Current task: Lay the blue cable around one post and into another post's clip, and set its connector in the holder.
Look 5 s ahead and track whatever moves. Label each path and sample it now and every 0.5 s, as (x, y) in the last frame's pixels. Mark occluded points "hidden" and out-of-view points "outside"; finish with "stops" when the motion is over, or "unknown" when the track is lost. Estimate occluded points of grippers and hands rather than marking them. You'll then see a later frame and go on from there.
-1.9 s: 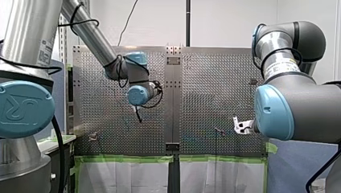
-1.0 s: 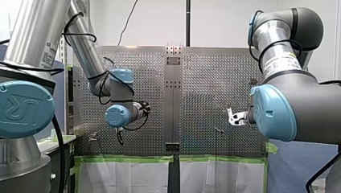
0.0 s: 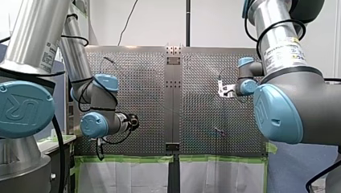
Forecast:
blue cable: (140, 92) (139, 89) (139, 89) (139, 89) (139, 89) (139, 91) (140, 96) (149, 146) (156, 186) stops
robot's right gripper: (229, 93) (235, 83) (243, 81) (257, 82) (258, 79) (258, 77) (259, 80) (260, 79) (261, 79) (260, 80) (258, 81)

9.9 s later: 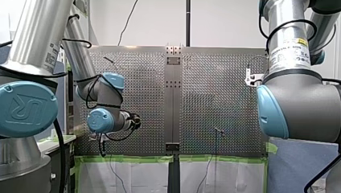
robot's left gripper: (138, 122) (138, 122) (138, 122) (138, 122) (139, 122) (143, 117) (150, 113) (155, 117) (152, 126) (155, 129) (172, 141)
robot's right gripper: (254, 82) (256, 81) (260, 82) (267, 86) (270, 84) (254, 94) (243, 94) (228, 101) (223, 103) stops

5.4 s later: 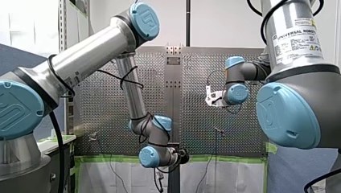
robot's left gripper: (188, 156) (192, 167) (194, 178) (198, 187) outside outside (208, 186) (210, 172) (213, 156) (218, 143) (215, 137)

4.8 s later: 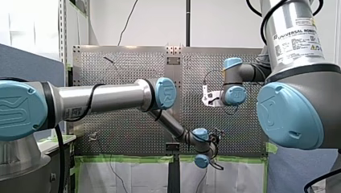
blue cable: (159, 187) (159, 187) (159, 187) (159, 187) (158, 184) (157, 180) (156, 177) (154, 172) (153, 167) (151, 163) (150, 160)
robot's left gripper: (215, 136) (215, 141) (215, 149) (211, 158) (209, 148) (200, 142) (195, 130) (194, 120) (180, 113) (171, 115) (169, 110)

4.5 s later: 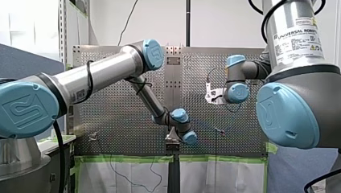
blue cable: (151, 163) (150, 160) (149, 157) (148, 153) (148, 149) (148, 143) (148, 134) (147, 127) (145, 120) (142, 115) (140, 110)
robot's left gripper: (171, 115) (169, 110) (162, 119) (151, 118) (148, 117) (146, 109) (144, 99) (143, 89) (141, 83) (139, 79) (129, 68)

